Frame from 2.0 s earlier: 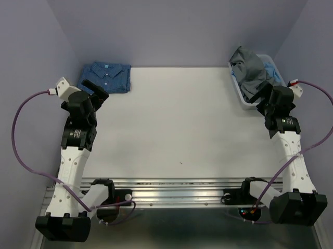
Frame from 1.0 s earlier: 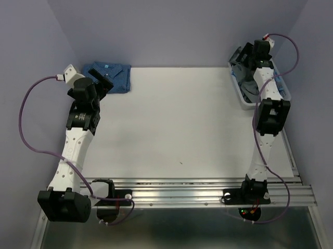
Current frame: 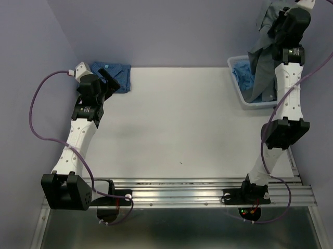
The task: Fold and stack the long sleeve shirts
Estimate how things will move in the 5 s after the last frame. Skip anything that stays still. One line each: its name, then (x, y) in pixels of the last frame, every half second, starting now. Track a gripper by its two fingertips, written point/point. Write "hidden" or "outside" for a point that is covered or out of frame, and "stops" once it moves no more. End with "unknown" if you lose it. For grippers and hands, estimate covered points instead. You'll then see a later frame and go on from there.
grey long sleeve shirt: (266, 59) (212, 23) (176, 108) (180, 126) (180, 127) (181, 117) (184, 98) (188, 85) (197, 83) (198, 98) (187, 128)
robot's left gripper: (102, 91)/(116, 80) (104, 90)/(118, 80) (101, 102)/(115, 91) (127, 134)/(141, 126) (139, 151)/(151, 143) (153, 141)/(153, 141) (135, 96)/(135, 96) (95, 58)/(95, 58) (98, 59)/(98, 59) (98, 86)/(98, 86) (107, 114)/(120, 103)
robot's right gripper: (275, 20)/(277, 20) outside (193, 84)/(205, 86) (208, 110)/(226, 112) (173, 107)/(186, 98) (178, 106)/(178, 105) (225, 64)/(225, 64) (276, 49)/(276, 49) (268, 44)/(268, 44) (300, 59)/(300, 59) (217, 91)/(231, 90)

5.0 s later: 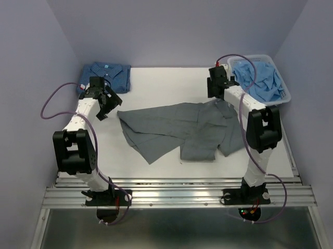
grey long sleeve shirt: (186, 130) (186, 130) (186, 130) (186, 130) (186, 130) (186, 129) (185, 118) (188, 87) (200, 87) (180, 120) (167, 126)
robot's left gripper: (107, 115)/(120, 104) (114, 125)/(126, 114) (133, 129)/(142, 123) (130, 126)/(136, 122) (134, 119)/(134, 119) (134, 116)/(134, 116) (132, 107)/(132, 107) (109, 63)/(109, 63) (74, 71)/(74, 71) (80, 64)/(80, 64) (103, 94)/(114, 81)
robot's right gripper: (215, 93)/(231, 93) (214, 100)/(232, 103) (216, 128)/(233, 133) (215, 131)/(232, 135) (207, 145)/(222, 148) (198, 154)/(213, 156) (216, 119)/(216, 119) (279, 42)/(279, 42) outside (310, 4)/(310, 4) (216, 67)/(221, 66)

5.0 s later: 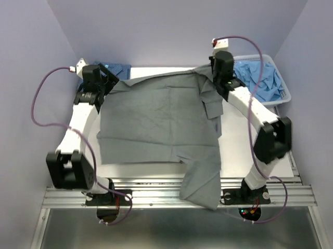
grey long sleeve shirt: (166, 126) (177, 126) (177, 126) (178, 126) (179, 125) (179, 124) (180, 123) (180, 124) (181, 124) (183, 115) (184, 115)
robot's left gripper: (105, 88)/(115, 77) (103, 89)/(113, 76) (130, 110)/(143, 101) (136, 118)/(149, 110) (136, 121)/(149, 113) (137, 121)/(149, 113) (137, 122)/(150, 114) (134, 123)/(147, 115) (133, 130)/(146, 122) (134, 121)/(147, 113) (114, 130)/(127, 118)
robot's right gripper: (221, 61)/(222, 61) (202, 79)/(218, 77) (212, 107)/(229, 105) (216, 109)/(228, 106) (222, 100)/(222, 100) (210, 44)/(210, 44) (188, 60)/(203, 58) (203, 88)/(219, 90) (209, 123)/(224, 127) (210, 112)/(225, 115) (224, 111)/(241, 117)

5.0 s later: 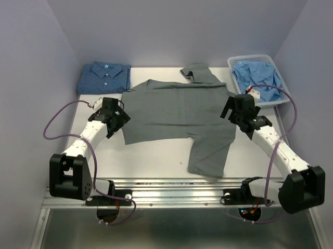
grey long sleeve shirt: (184, 115) (184, 115) (184, 115) (184, 115) (184, 115) (184, 116) (184, 121) (184, 120) (182, 117) (180, 114) (180, 113)
robot's left gripper: (113, 133)/(126, 121) (117, 144)/(130, 134) (124, 139)/(129, 137) (131, 135)/(131, 135) (132, 136)/(132, 136) (132, 138)/(132, 138) (128, 145)/(128, 145) (126, 138)/(126, 138) (127, 127)/(127, 127) (124, 120)/(124, 120) (123, 123)/(123, 123)
robot's right gripper: (225, 113)/(243, 119) (234, 128)/(250, 138) (233, 134)/(250, 143) (222, 141)/(239, 148) (204, 170)/(222, 168) (206, 171)/(206, 171) (201, 172)/(201, 172) (211, 153)/(211, 153) (211, 125)/(211, 125) (207, 104)/(207, 104) (200, 105)/(200, 105)

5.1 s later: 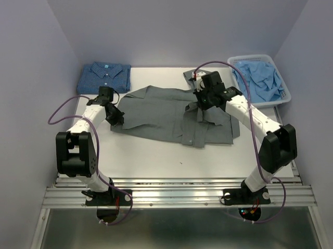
robot's left gripper: (122, 123)/(122, 123) (115, 124)/(126, 112) (117, 117)/(130, 106) (167, 130)/(181, 128) (179, 140)/(192, 139) (182, 139)/(195, 138) (189, 141)/(190, 141) (178, 129)/(178, 129) (147, 119)/(147, 119) (132, 115)/(132, 115) (128, 113)/(129, 113)
robot's right gripper: (200, 105)/(200, 105) (193, 103)/(198, 101) (196, 98)/(213, 96) (216, 117)/(233, 123) (216, 122)/(232, 127) (216, 124)/(233, 130) (217, 126)/(234, 132) (219, 127)/(235, 132) (221, 126)/(238, 131) (221, 127)/(238, 131) (220, 130)/(237, 134)

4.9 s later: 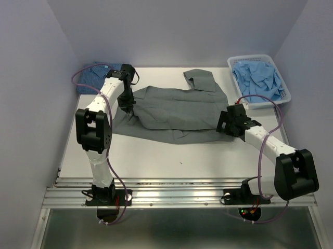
grey long sleeve shirt: (176, 113) (176, 113) (176, 113) (176, 113) (176, 113) (176, 113) (177, 116) (179, 129) (180, 137) stops
robot's left gripper: (128, 113)/(129, 112) (135, 111)/(137, 111) (138, 110)/(141, 110) (124, 105)/(140, 103) (126, 112)/(142, 107) (144, 111)/(157, 106) (142, 116)/(156, 111) (141, 137)/(156, 131) (133, 112)/(149, 107) (135, 112)/(151, 112) (130, 111)/(145, 111)
robot's right gripper: (220, 129)/(237, 133) (222, 129)/(239, 133) (222, 118)/(238, 122) (221, 118)/(238, 122) (208, 110)/(223, 112) (187, 121)/(200, 123) (193, 119)/(207, 121) (200, 139)/(213, 143) (202, 124)/(216, 128) (203, 124)/(218, 128) (205, 123)/(220, 127)

